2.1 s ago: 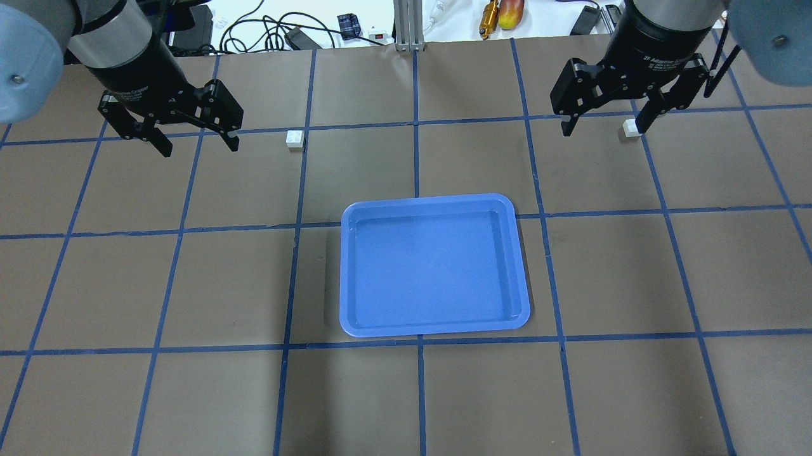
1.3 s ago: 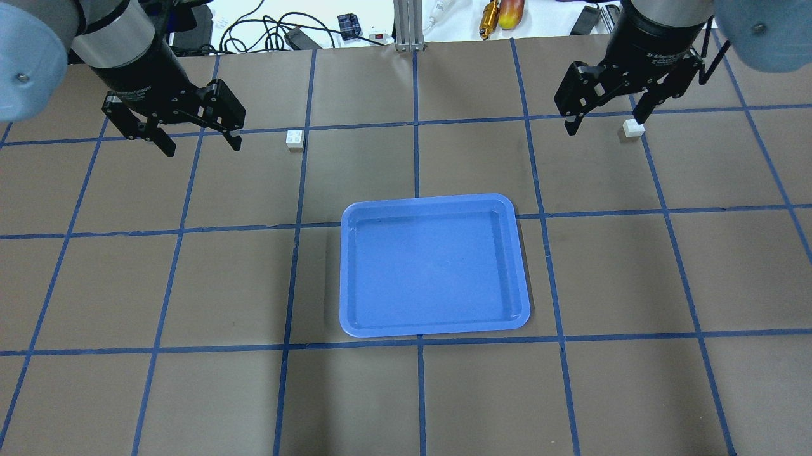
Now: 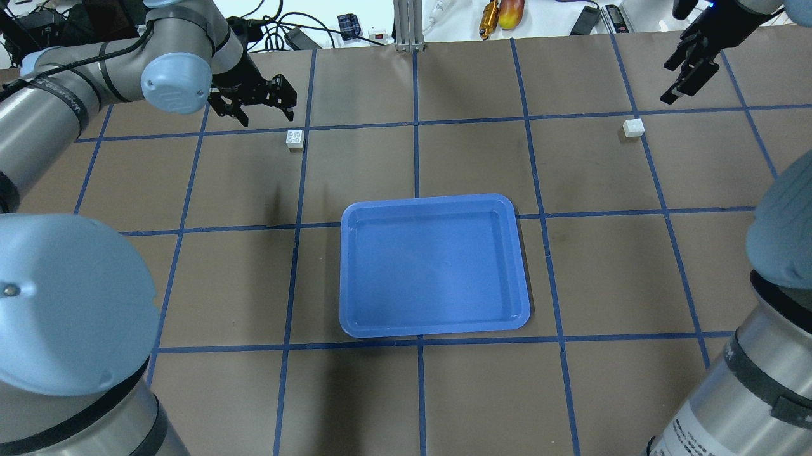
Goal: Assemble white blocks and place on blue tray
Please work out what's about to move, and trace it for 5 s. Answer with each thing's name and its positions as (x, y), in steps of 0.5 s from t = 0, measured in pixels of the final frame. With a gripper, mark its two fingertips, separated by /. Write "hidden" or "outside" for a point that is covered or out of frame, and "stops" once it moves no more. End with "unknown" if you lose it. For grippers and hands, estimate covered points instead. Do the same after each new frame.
small white block: (294, 139) (294, 139) (294, 139) (294, 139) (294, 139) (294, 139) (302, 138) (331, 156) (379, 202) (404, 232) (417, 253)
small white block: (633, 128) (633, 128) (633, 128) (633, 128) (633, 128) (633, 128) (635, 127) (630, 127) (608, 130) (569, 166) (521, 218)
robot's left gripper: (248, 124)/(290, 118) (275, 140)/(311, 135) (280, 145)/(315, 142) (284, 139)/(309, 136) (284, 140)/(309, 138) (290, 141)/(304, 139) (291, 138)/(305, 136) (323, 155)/(339, 152) (371, 203)/(388, 200) (406, 244)/(424, 242) (411, 256)/(428, 254)
robot's right gripper: (664, 100)/(668, 69) (657, 120)/(650, 87) (648, 129)/(638, 95) (645, 136)/(635, 103) (641, 142)/(632, 110) (638, 145)/(630, 116) (633, 138)/(630, 126) (637, 129)/(633, 116) (613, 131)/(608, 118) (574, 182)/(568, 167) (519, 229)/(514, 213)

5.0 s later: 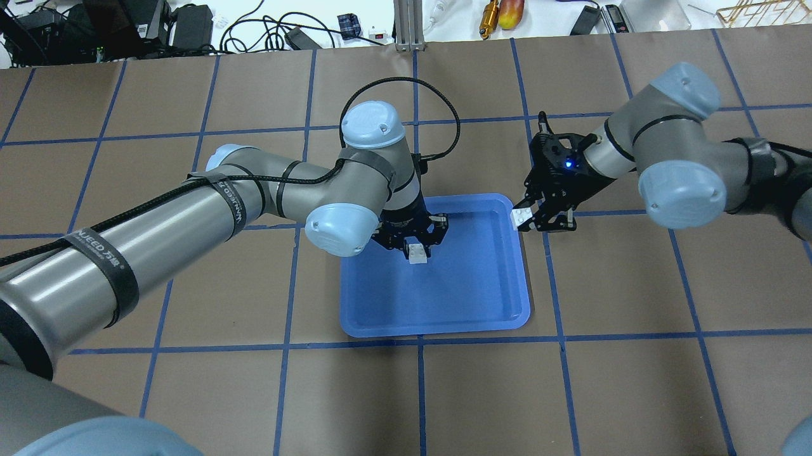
small white block: (521, 218) (499, 228) (477, 238) (455, 248) (445, 253) (441, 255) stops
robot's left gripper: (411, 256)/(428, 254) (408, 257)/(436, 254) (392, 246)/(435, 241) (369, 237)/(404, 230) (393, 254)/(394, 253) (401, 265)/(401, 265) (404, 263)/(405, 263) (409, 259)/(409, 259) (409, 259)/(409, 258) stops
robot's right gripper: (519, 229)/(514, 213) (478, 255)/(476, 238) (471, 255)/(469, 238) (451, 258)/(449, 241) (441, 262)/(439, 245) (439, 264)/(437, 248) (439, 267)/(438, 251) (439, 270)/(438, 252) (440, 255)/(443, 214) (455, 184)/(464, 141) (494, 125)/(516, 86)

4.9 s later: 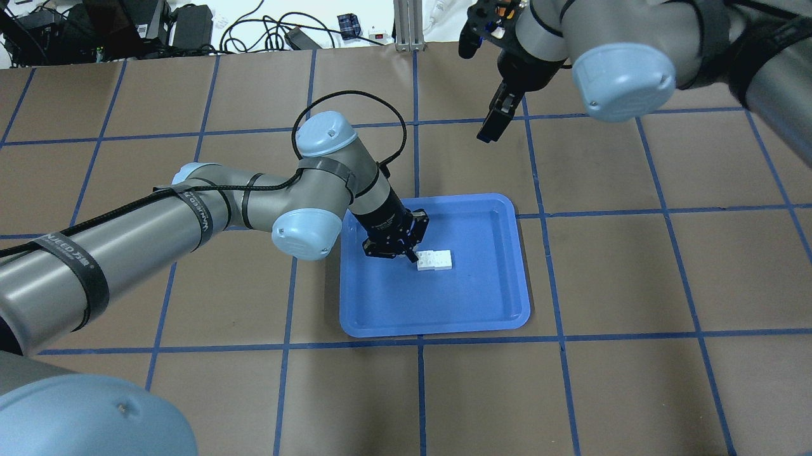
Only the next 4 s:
robot's left gripper: (415, 259)/(415, 259) (415, 257)/(415, 257) (394, 221)/(396, 220) (319, 168)/(347, 156) (213, 116)/(268, 112) (158, 105)/(220, 103) (163, 119)/(229, 112) (170, 138)/(234, 131) (169, 141)/(233, 133)
robot's right gripper: (482, 139)/(500, 98) (526, 93)/(559, 57) (561, 71)/(624, 50) (562, 116)/(629, 104) (557, 121)/(625, 113) (556, 105)/(625, 104) stops

